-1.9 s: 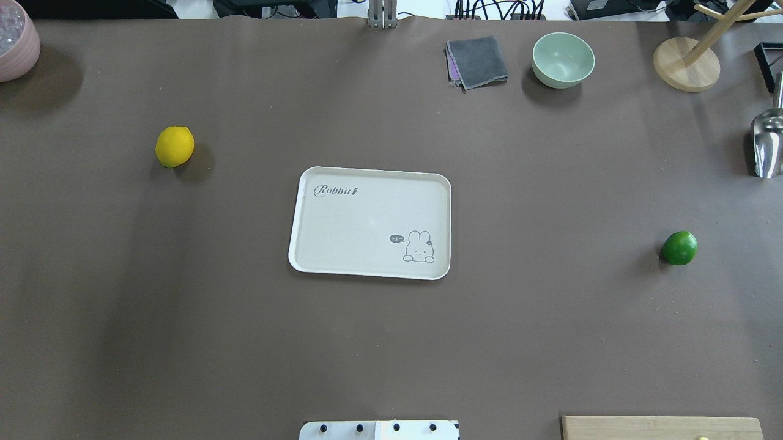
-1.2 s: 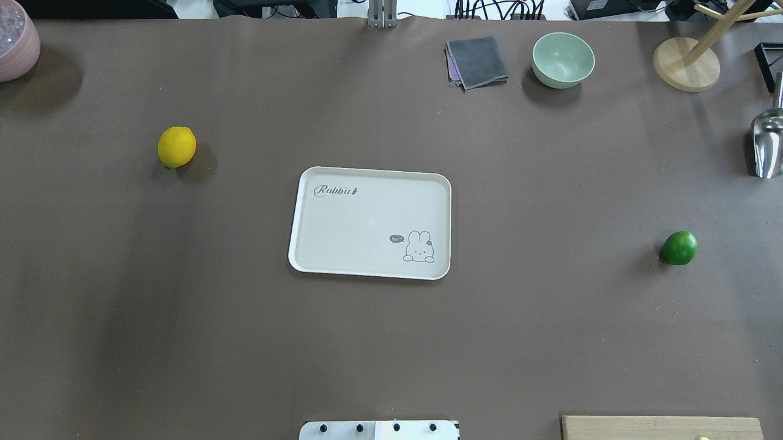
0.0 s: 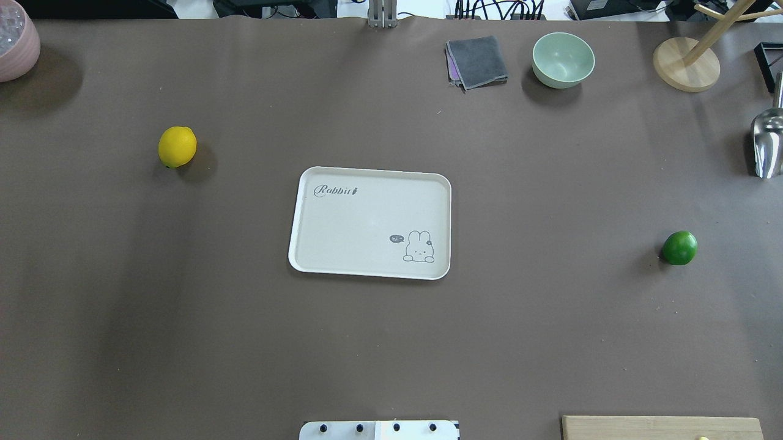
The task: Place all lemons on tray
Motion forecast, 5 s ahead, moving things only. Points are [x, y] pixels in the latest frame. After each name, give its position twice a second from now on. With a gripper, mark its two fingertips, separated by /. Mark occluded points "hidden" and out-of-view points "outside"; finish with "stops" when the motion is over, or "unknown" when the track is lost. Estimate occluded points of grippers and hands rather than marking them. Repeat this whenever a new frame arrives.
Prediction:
robot's left gripper: outside outside outside outside outside outside [31, 101]/[70, 113] [93, 112]/[135, 119] [120, 123]/[162, 128] [141, 132]/[182, 137] [155, 142]/[194, 149]
robot's right gripper: outside outside outside outside outside outside outside [771, 205]/outside [725, 213]/[766, 220] [688, 204]/[728, 213] [669, 195]/[709, 205]

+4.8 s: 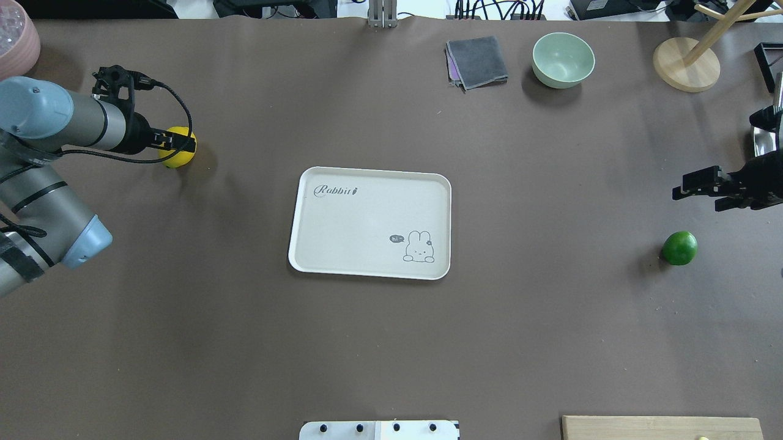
yellow lemon: [177, 147] [176, 137] [175, 128] [174, 119] [171, 113] [178, 102] [204, 98] [254, 118] [308, 143] [332, 181] [335, 204]
green lime: [679, 248] [679, 248] [679, 248] [679, 248] [679, 248] [679, 248] [680, 248] [649, 232] [604, 208] [547, 193] [503, 201]
robot's left gripper: [153, 140]/[192, 147] [159, 148]/[198, 155] [166, 145]/[197, 150] [159, 121]/[187, 125] [156, 116]/[184, 120] [161, 104]/[190, 107] [186, 100]/[216, 100] [242, 123]/[272, 120] [296, 151]/[326, 148] [319, 187]/[349, 187] [317, 202]/[347, 203]
robot's right gripper: [674, 197]/[714, 207] [667, 195]/[707, 206] [661, 202]/[701, 212] [658, 221]/[699, 233] [670, 239]/[712, 250] [660, 248]/[702, 256] [660, 251]/[695, 258] [646, 246]/[672, 250] [578, 210]/[604, 215] [525, 196]/[552, 203] [485, 199]/[513, 206]

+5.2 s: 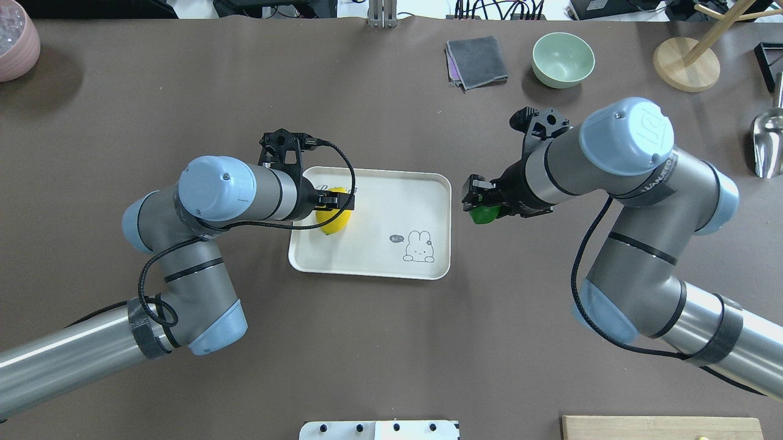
green lime: [485, 207] [436, 228] [415, 235] [416, 230] stops
robot's left gripper: [312, 199]/[347, 201] [292, 161]/[335, 162] [229, 106]/[272, 113] [113, 75]/[155, 83] [26, 77]/[69, 89] outside/[23, 100] outside outside outside outside outside
robot's right gripper: [463, 209]/[491, 215] [415, 237]/[443, 241] [396, 240]/[423, 243] [403, 221]/[436, 226] [453, 164]/[498, 166] [567, 121]/[613, 126] [702, 99]/[756, 89] outside outside outside outside

